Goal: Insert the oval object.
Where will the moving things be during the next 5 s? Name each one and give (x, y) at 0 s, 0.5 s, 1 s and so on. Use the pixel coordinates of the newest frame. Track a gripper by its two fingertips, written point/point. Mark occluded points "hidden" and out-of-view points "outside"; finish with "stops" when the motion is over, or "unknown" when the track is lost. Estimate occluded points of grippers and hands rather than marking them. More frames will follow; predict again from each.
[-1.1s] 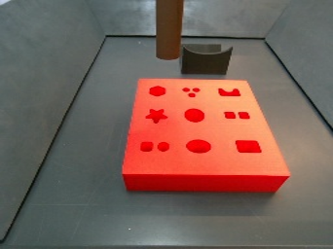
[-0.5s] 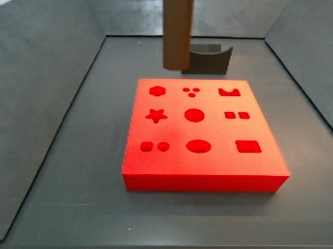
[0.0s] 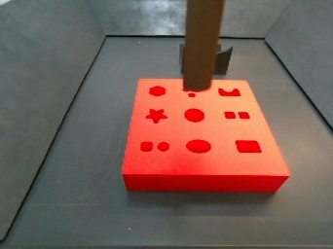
brown oval peg: (202, 43) (219, 53) (227, 57) (228, 71) (221, 92) (214, 96) (214, 97) (213, 98) (213, 96) (204, 94) (209, 99)
gripper: outside outside (259, 2)/(213, 3) (252, 37)/(211, 36) (247, 65)/(211, 63) (237, 71)/(201, 68) (236, 73)/(201, 70) (235, 73)/(200, 71) (235, 70)/(200, 69) (224, 68)/(190, 66) (232, 74)/(198, 73)

